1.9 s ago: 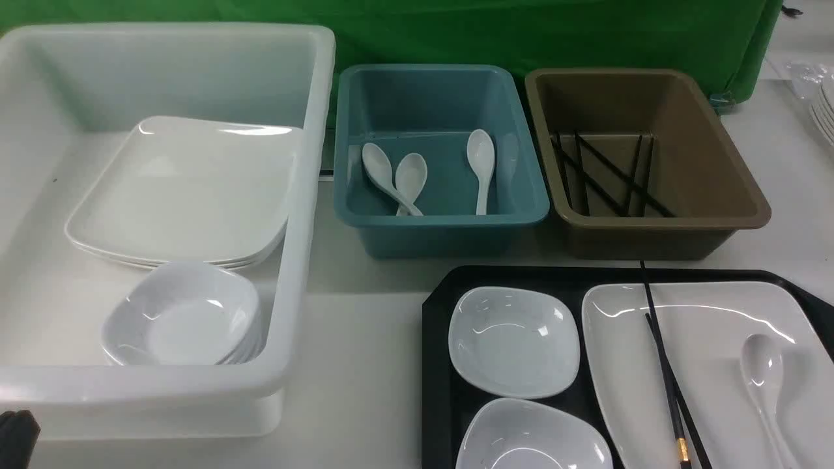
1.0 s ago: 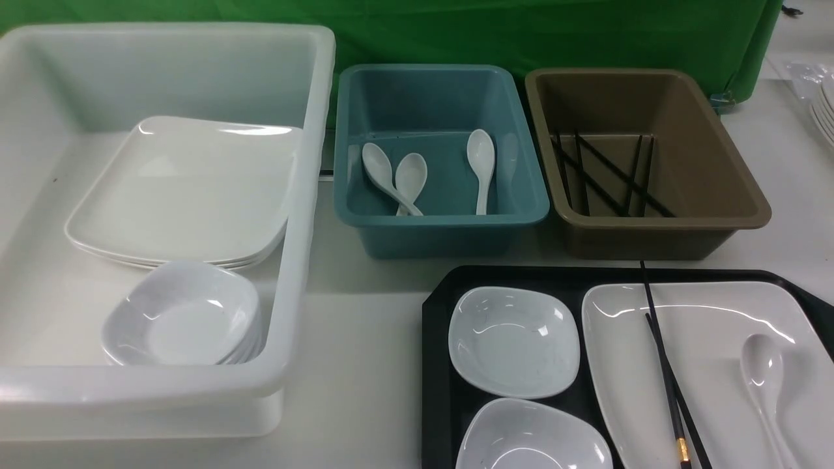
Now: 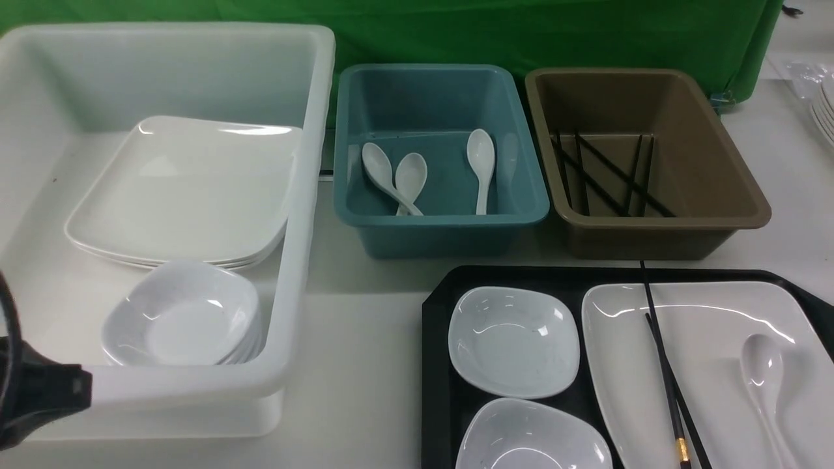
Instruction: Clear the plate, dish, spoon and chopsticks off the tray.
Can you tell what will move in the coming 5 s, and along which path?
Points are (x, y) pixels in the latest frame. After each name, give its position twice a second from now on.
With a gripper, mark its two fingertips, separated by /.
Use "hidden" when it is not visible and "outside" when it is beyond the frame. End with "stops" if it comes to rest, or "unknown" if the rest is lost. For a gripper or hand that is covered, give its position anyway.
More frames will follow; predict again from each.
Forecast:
white ceramic spoon: (769, 395) (769, 395) (769, 395) (781, 390) (594, 128) (481, 135) (445, 170) stops
pair of black chopsticks: (672, 384) (672, 384) (672, 384) (672, 384) (672, 384) (672, 384) (672, 384) (671, 385) (667, 385) (668, 360) (687, 233)
robot's left gripper: (67, 394)/(69, 394) (173, 439)/(173, 439) (204, 452)/(204, 452) (207, 439)/(207, 439) (185, 334)/(185, 334) (185, 333)/(186, 333) (186, 334)/(187, 334) (183, 339)/(184, 339) stops
robot's right gripper: outside outside (749, 409)/(810, 407) (772, 415)/(789, 415) (599, 111)/(614, 110) (439, 111)/(465, 111) (574, 60)/(580, 58) (643, 329)/(704, 318) (647, 367)/(668, 364) (643, 352)/(657, 350) (650, 243)/(665, 242)

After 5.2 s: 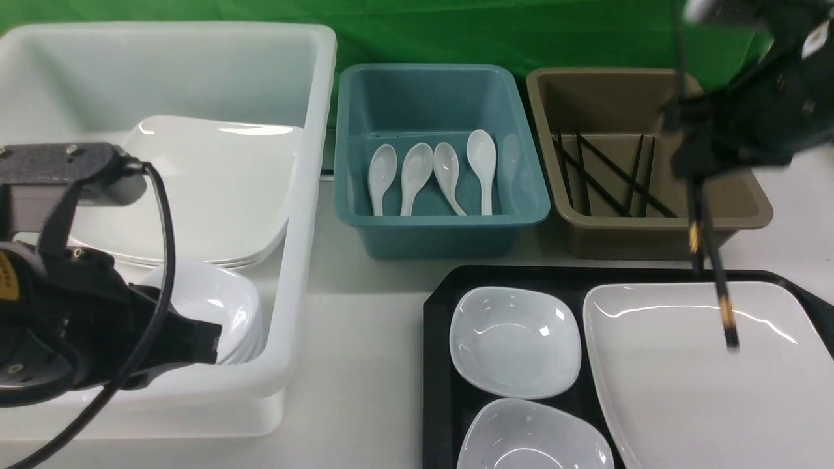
pair of black chopsticks: (695, 182) (682, 101) (636, 140) (610, 177) stops
small white dish: (534, 457) (534, 457) (534, 457) (534, 457) (534, 457) (534, 460) (529, 453) (408, 245) (198, 252) (168, 306) (181, 311)
robot's left gripper: (184, 343)/(186, 343) (196, 348)/(198, 348) (220, 359)/(221, 359) (440, 385)/(442, 386) (458, 391)/(500, 418) (476, 408)/(517, 432) (486, 435)/(493, 438) (368, 220)/(371, 220) (73, 277)/(75, 276) (73, 331)/(110, 313) (161, 152)/(205, 147)
robot's right gripper: (681, 131)/(696, 132) (681, 15)/(693, 17) (657, 103)/(681, 107) (766, 93)/(768, 93) outside outside (833, 220)/outside (832, 218)/outside (830, 212)/outside (827, 198)/outside (826, 202)/outside

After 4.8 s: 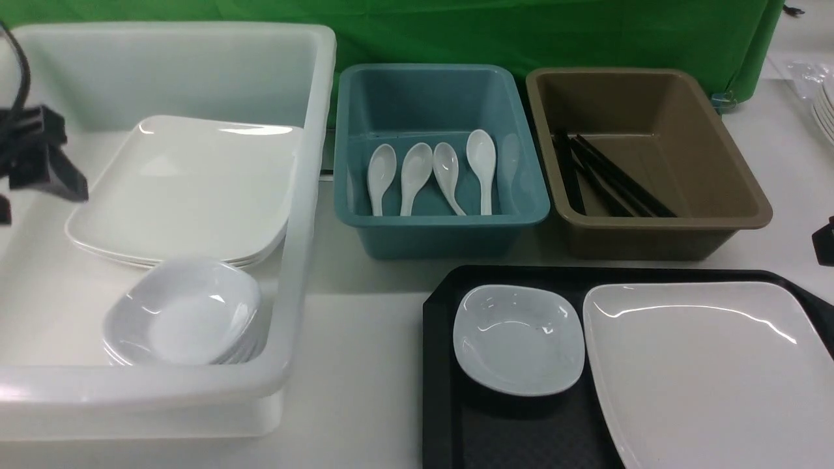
small white dish: (519, 340) (519, 340) (519, 340) (520, 340) (518, 338) (363, 287) (208, 235) (184, 293) (178, 307) (177, 310) hidden
robot's left gripper: (9, 206)/(78, 188) (411, 249)/(426, 252) (465, 268)/(510, 286) (473, 298)/(513, 315) (479, 306)/(485, 309) (417, 145)/(420, 145) (131, 231)/(133, 230) (101, 312)/(114, 307) (95, 232)/(137, 222) (510, 272)/(519, 273) (580, 284)/(630, 289)
robot's right gripper: (826, 202)/outside (825, 202)/outside (825, 202)/outside (825, 201)/outside (825, 196)/outside (823, 194)/outside (822, 191)/outside (821, 191)/outside (817, 194)/outside outside outside

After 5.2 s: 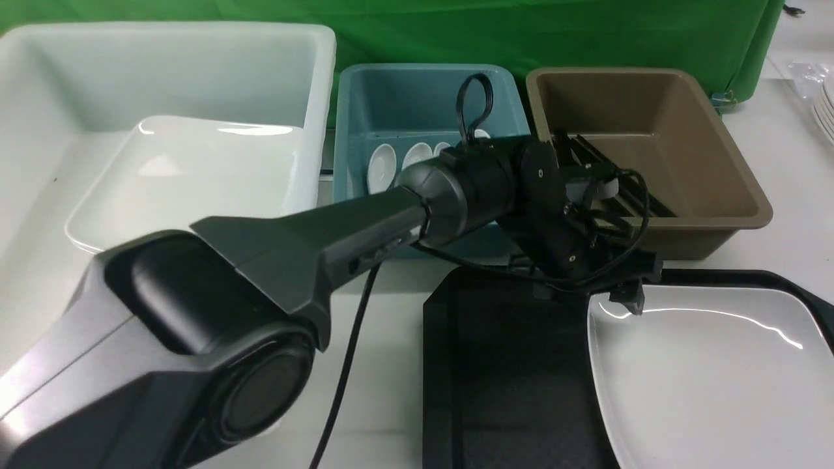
large white square plate: (722, 392) (720, 395) (630, 396) (619, 398) (616, 400) (616, 400) (617, 396) (614, 391) (610, 399) (609, 406) (609, 406)
robot's left gripper: (596, 303)/(644, 306) (611, 319)/(619, 320) (510, 307)/(523, 310) (494, 313)/(513, 318) (468, 259)/(504, 271) (359, 233)/(360, 233) (225, 388)/(226, 388) (196, 388)/(197, 388) (185, 377)/(186, 377) (180, 386)/(181, 386) (178, 396)/(179, 396)
robot's right gripper: outside outside outside outside outside (814, 374)/outside (734, 438)/(794, 442) (734, 454)/(755, 455) (746, 434)/(756, 435) (768, 317)/(815, 321) (733, 284)/(763, 295)

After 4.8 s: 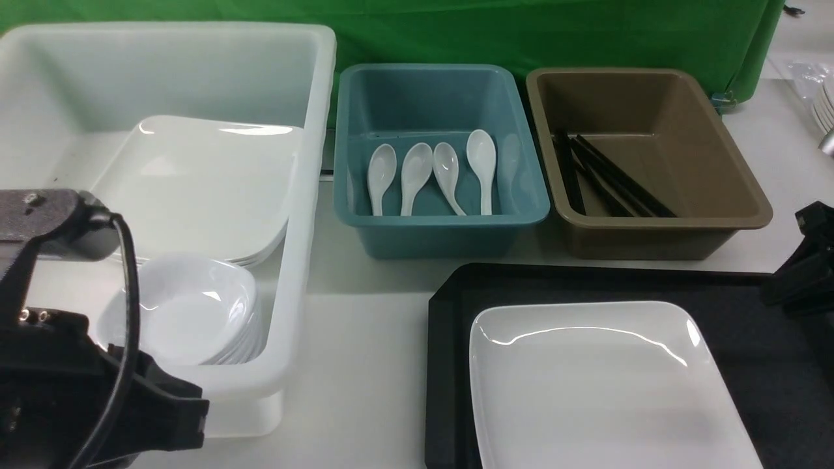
large white square plate: (609, 406) (609, 406) (607, 406) (590, 401) (623, 357) (655, 312) (651, 181) (512, 80) (257, 20) (169, 89) (178, 127)
robot's left gripper: (179, 397)/(180, 397) (177, 395)/(178, 395) (177, 395)/(178, 395) (176, 395)/(177, 395) (172, 392)/(174, 392) (53, 375)/(55, 375) (212, 361)/(213, 361) (130, 300)/(131, 300) outside outside outside
robot's right gripper: (773, 282)/(795, 291) (685, 282)/(721, 290) (644, 313)/(675, 315) (663, 309)/(674, 309) (727, 204)/(731, 203) (777, 158)/(783, 157) outside outside outside outside (286, 38)/(291, 38)

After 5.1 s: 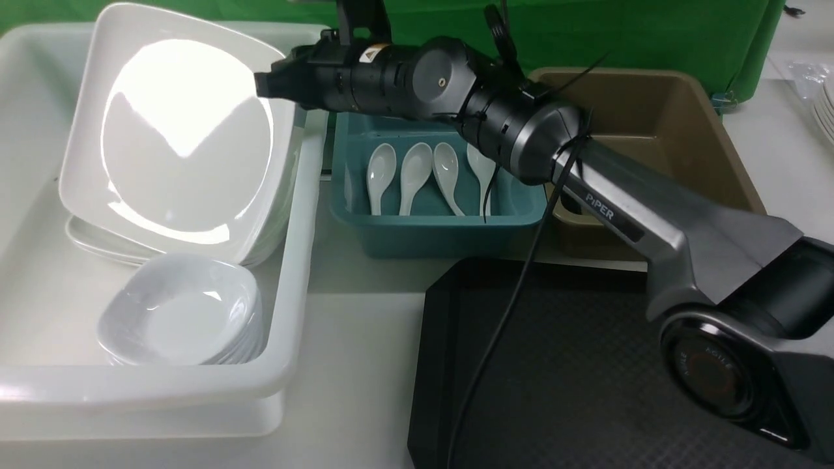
large white square plate: (180, 134) (193, 155) (197, 159) (198, 161) (198, 160) (199, 159) (200, 157) (201, 156) (199, 153) (195, 155) (180, 186)
robot's left gripper: outside outside outside outside outside outside (158, 206)/(159, 206) (295, 92)/(296, 91) (321, 91)/(321, 91) (312, 83)/(313, 83) (284, 87)/(285, 87)
robot's right gripper: (286, 40)/(292, 39) (287, 66)/(308, 62) (286, 67)/(317, 58) (281, 36)/(324, 21) (304, 8)/outside (340, 42)/(342, 41) (490, 55)/(492, 54) (567, 128)/(570, 127) stops

